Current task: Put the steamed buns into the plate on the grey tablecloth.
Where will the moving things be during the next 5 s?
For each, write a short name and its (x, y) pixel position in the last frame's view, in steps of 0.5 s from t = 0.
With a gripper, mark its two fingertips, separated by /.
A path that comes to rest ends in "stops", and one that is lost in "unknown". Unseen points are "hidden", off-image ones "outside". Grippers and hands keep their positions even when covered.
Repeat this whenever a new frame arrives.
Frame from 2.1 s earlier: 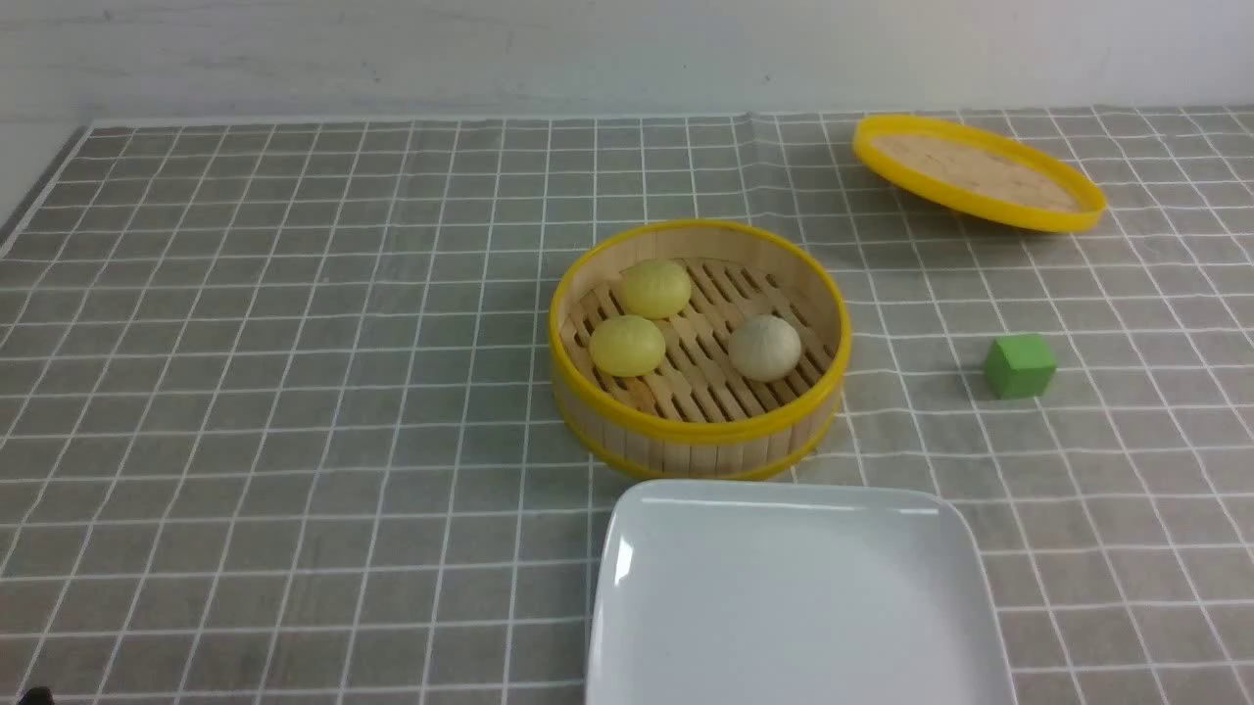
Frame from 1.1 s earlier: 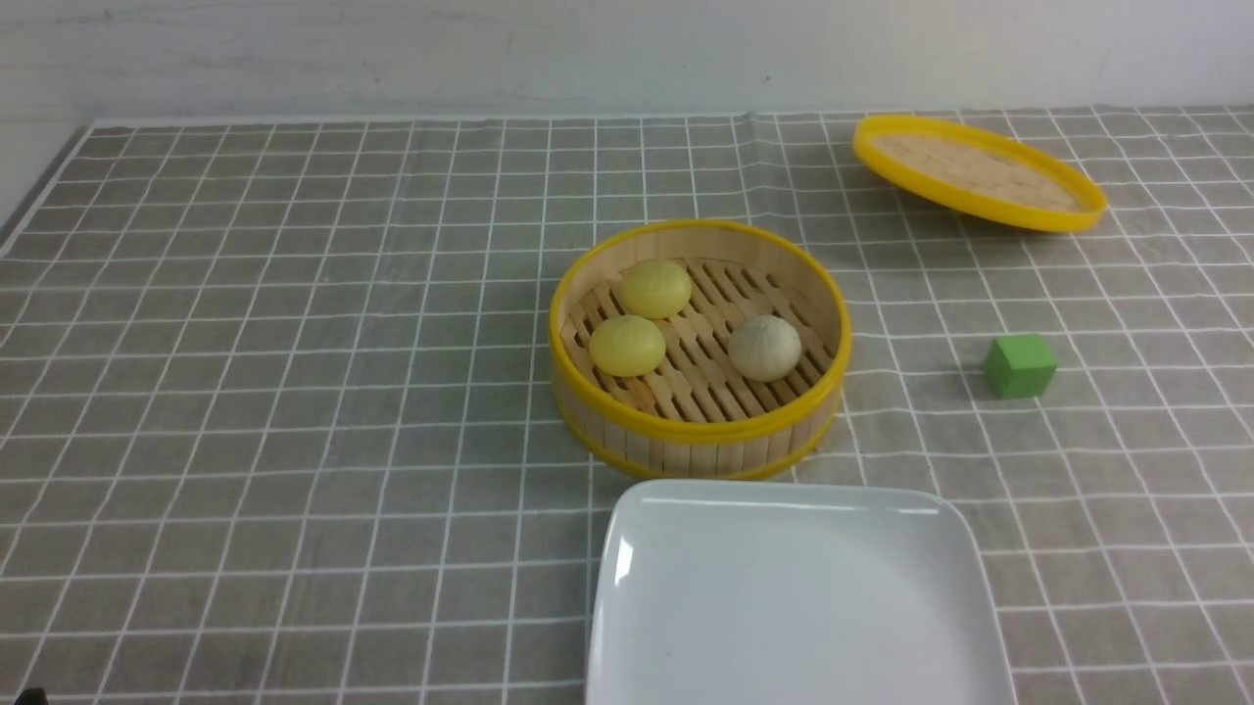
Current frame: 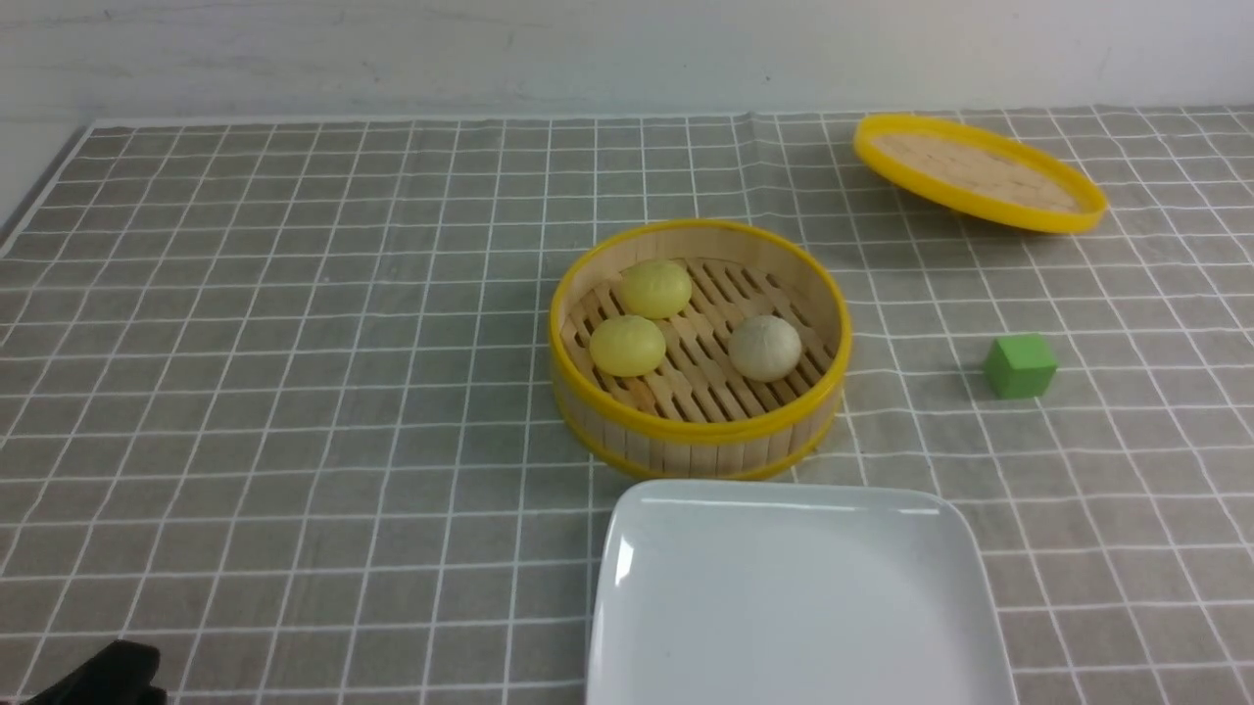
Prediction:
white steamed bun: (764, 347) (764, 347) (764, 347) (764, 347) (780, 309) (824, 381) (875, 604) (852, 629) stops
robot's left gripper: (143, 695)/(138, 659) (23, 548)/(29, 542) (218, 632)/(219, 631) (221, 631)/(228, 629) (221, 631)/(231, 628) (213, 634)/(227, 629) (209, 633)/(233, 625) (227, 445)/(278, 430) (459, 320)/(510, 310) (599, 303)/(670, 319) (594, 346)/(654, 365)
robot's right gripper: outside outside (855, 484)/(858, 484) (768, 321)/(785, 317) (754, 357)/(789, 347) (831, 252)/(836, 251) (867, 603)/(884, 597) (892, 543)/(951, 513) (1225, 598)/(1225, 598) outside outside

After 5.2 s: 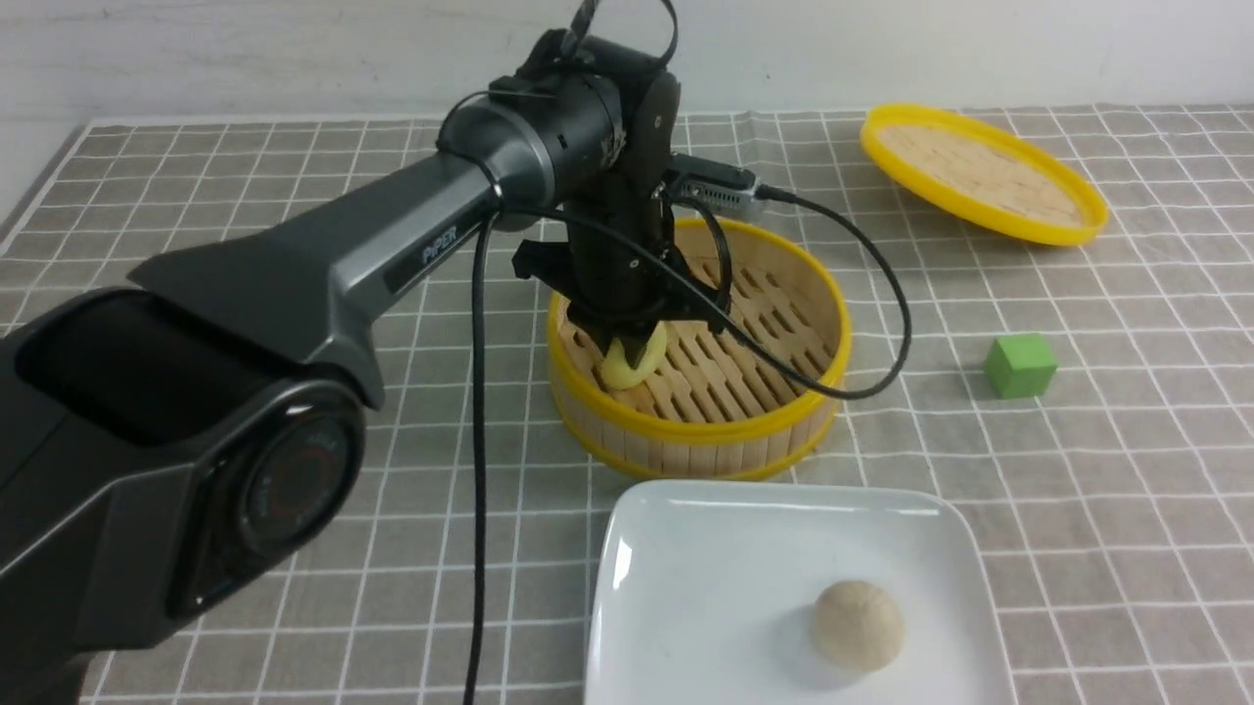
yellow steamed bun: (633, 352) (685, 435) (702, 594) (692, 634) stops
yellow steamed bun: hidden hidden (654, 288) hidden (654, 288) (654, 288) (654, 288) (656, 291) (659, 350) (678, 433) (723, 531)
robot's left gripper: (622, 354)/(636, 358) (689, 218)/(693, 219) (685, 641)/(692, 643) (669, 621)/(740, 637) (676, 205)/(770, 210) (607, 272)/(660, 262) (631, 268)/(682, 255) (657, 287)/(676, 281) (628, 65)/(632, 65) (694, 539)/(698, 540) (734, 539)/(753, 544)
robot's right gripper: outside outside outside outside outside outside (1242, 637)/outside (1237, 630)/outside (1243, 594)/outside outside outside

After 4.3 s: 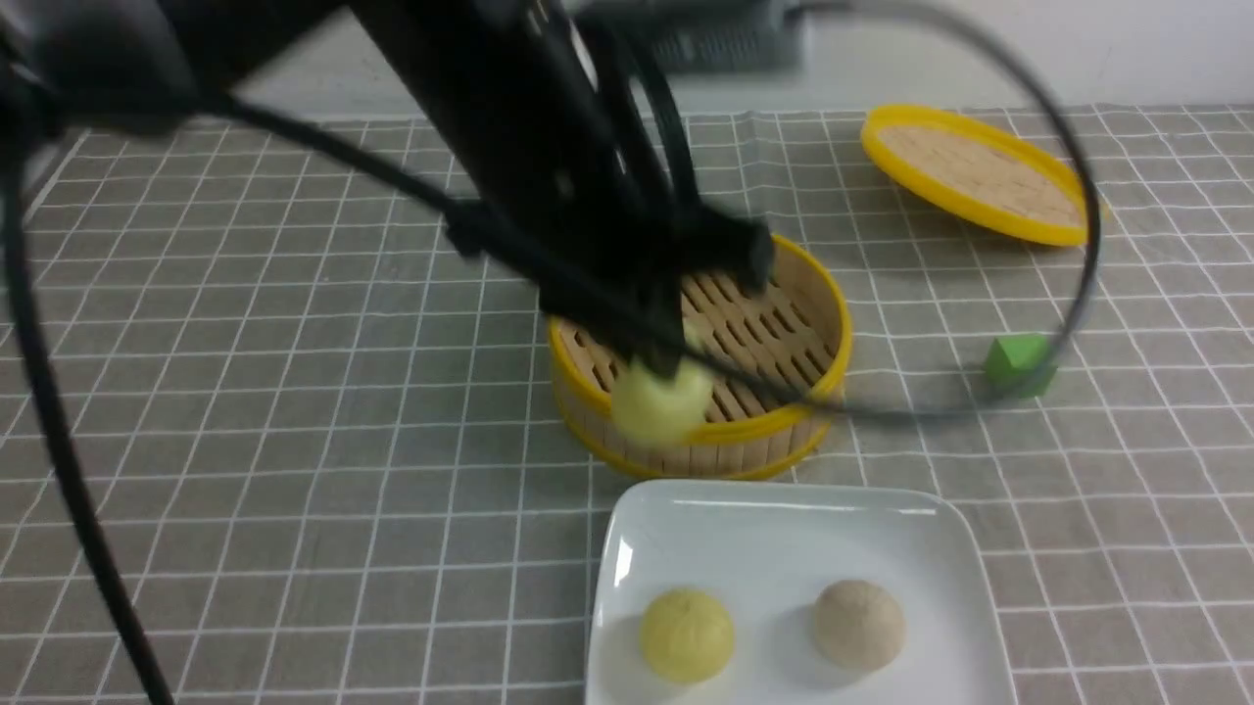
yellow steamed bun: (660, 394) (705, 492) (741, 570) stops
robot's left gripper: (661, 370)/(665, 371) (740, 536)/(746, 538) (712, 528)/(782, 545) (724, 350)/(792, 370) (733, 363)/(734, 363) (651, 228)/(652, 228) outside outside outside (281, 514)/(284, 515) (305, 561)/(310, 563)

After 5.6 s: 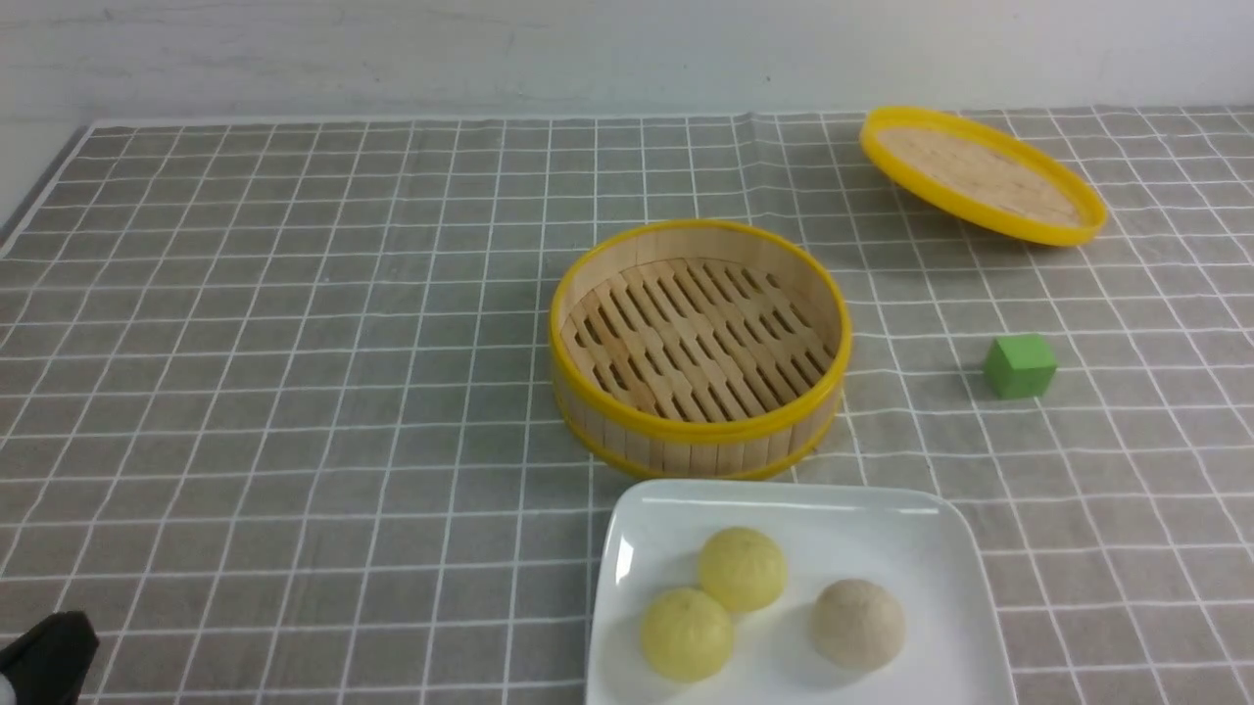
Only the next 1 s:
robot's left gripper: (80, 630)/(89, 630) outside outside

